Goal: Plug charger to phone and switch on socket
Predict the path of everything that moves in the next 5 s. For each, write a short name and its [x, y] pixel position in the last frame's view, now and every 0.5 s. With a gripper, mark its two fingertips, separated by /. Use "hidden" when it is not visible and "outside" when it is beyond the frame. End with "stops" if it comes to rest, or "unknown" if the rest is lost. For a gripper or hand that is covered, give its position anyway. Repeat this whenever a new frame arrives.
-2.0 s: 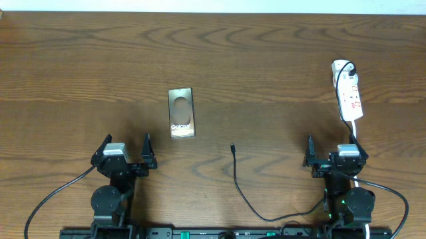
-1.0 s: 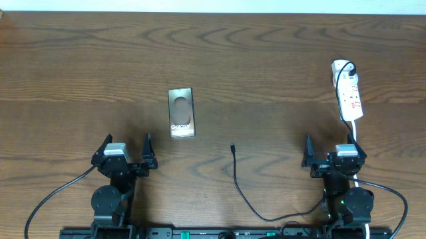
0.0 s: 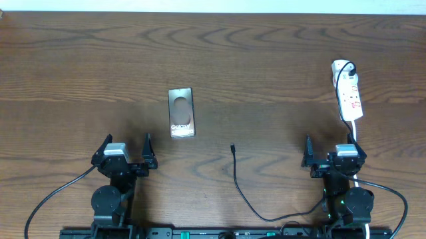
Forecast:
robot's left gripper: [112, 136]/[147, 135] [112, 136]/[147, 135] [111, 136]/[147, 135] [106, 130]/[146, 133] [93, 86]/[139, 86] [124, 83]/[159, 77] [149, 104]/[156, 103] [155, 105]/[156, 105] [165, 111]/[182, 109] [171, 115]/[193, 112] [171, 116]/[194, 113]

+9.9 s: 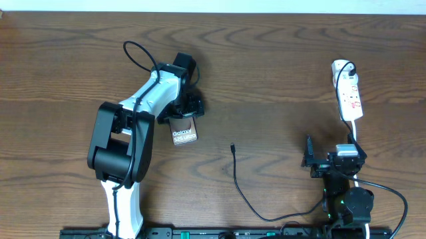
Galaxy smartphone: [181, 119] [181, 120] [181, 121] [182, 123] [187, 118] [196, 119] [198, 119] [203, 120] [206, 120] [206, 110] [206, 95]
robot's left gripper: [169, 124]/[196, 118] [170, 124]/[195, 120] [171, 124]/[194, 120] [172, 126]/[194, 123] [177, 120]/[200, 116] [188, 122]/[210, 119] [190, 123]/[212, 119] [197, 125]/[219, 122] [197, 123]/[219, 121] [196, 121]/[220, 118] [185, 97]/[209, 94]
robot's right gripper: [309, 136]/[347, 135] [309, 136]/[347, 135] [309, 136]/[347, 134] [296, 141]/[330, 134] [299, 129]/[335, 119] [263, 125]/[275, 117] [224, 129]/[241, 125] [205, 133]/[220, 131] [205, 131]/[211, 129] [209, 126]/[209, 126] [218, 99]/[218, 99]

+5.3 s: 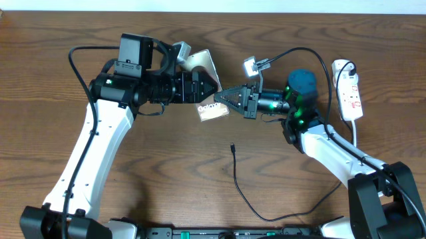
Galaxy smartphone: [206, 86] [204, 98] [202, 110] [200, 121] [218, 132] [233, 141] [238, 143] [242, 145] [244, 145] [241, 141] [234, 134]
robot's left gripper: [197, 88]/[218, 88] [215, 82]/[223, 85] [218, 89]/[219, 89] [206, 118]/[207, 117] [220, 135]/[220, 135] [242, 139]/[242, 138] [245, 142]/[246, 141] [248, 146]/[249, 145] [248, 146]/[249, 145] [246, 144]/[247, 143] [234, 131]/[235, 129]
robot's right gripper: [216, 96]/[216, 96] [216, 102]/[216, 102] [220, 101]/[220, 97] [241, 105]/[252, 110] [248, 116]/[268, 119] [242, 114]/[251, 112] [259, 114]/[283, 118] [261, 113]/[285, 117] [260, 110]/[284, 115] [246, 121]/[261, 122] [231, 153]/[247, 152]

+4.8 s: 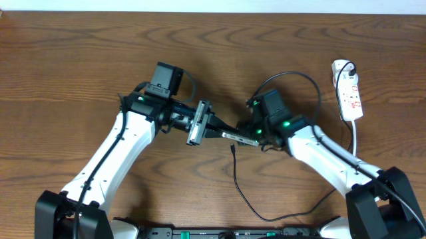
Galaxy smartphone: [235, 135] [232, 131] [225, 125] [219, 120] [214, 118] [194, 106] [193, 108] [186, 108] [183, 110] [184, 112] [184, 113]
black charging cable: [280, 218] [280, 218] [280, 218] [280, 218] [280, 218] [280, 218] [296, 218] [293, 215] stops
robot's left gripper: [238, 135]/[239, 133] [234, 132]/[234, 131] [223, 121]/[223, 120] [220, 119]/[220, 118] [216, 116]/[216, 115] [196, 103]/[196, 102] [195, 103]/[195, 102] [186, 102]/[187, 102] [183, 104]/[184, 104] [187, 108]/[188, 108] [187, 108]/[188, 108]
robot's right gripper: [233, 137]/[248, 137] [239, 162]/[252, 161] [235, 160]/[249, 159] [240, 164]/[246, 163] [246, 153]/[257, 154] [229, 165]/[252, 165] [280, 158]/[303, 157] [280, 143]/[299, 146] [277, 134]/[283, 136] [275, 143]/[283, 145] [276, 143]/[280, 145]

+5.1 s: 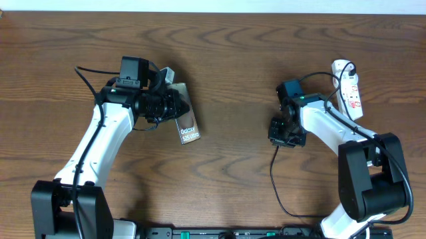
Galaxy smartphone: [184, 114] [184, 114] [184, 114] [196, 95] [205, 80] [213, 74] [216, 77] [220, 79] [222, 71] stops
black charging cable: [292, 214] [292, 214] [292, 214] [292, 209] [284, 203] [278, 199] [276, 198] [274, 195] [273, 193] stops
robot's left gripper: [187, 108]/[188, 108] [187, 108]/[188, 108] [187, 109]/[188, 108] [203, 88]/[203, 88] [207, 73]/[207, 73] [221, 63]/[222, 63] [213, 68]/[214, 67] [227, 69]/[228, 69] [228, 65]/[228, 65] stops
robot's right gripper: [275, 144]/[280, 146] [277, 147]/[279, 147] [278, 147]/[278, 147] [262, 139]/[262, 139] [249, 131]/[249, 131] [239, 133]/[239, 133] [240, 134]/[240, 134] [235, 137]/[235, 137] [235, 129]/[235, 129] [239, 124]/[239, 124] [239, 124]/[239, 124]

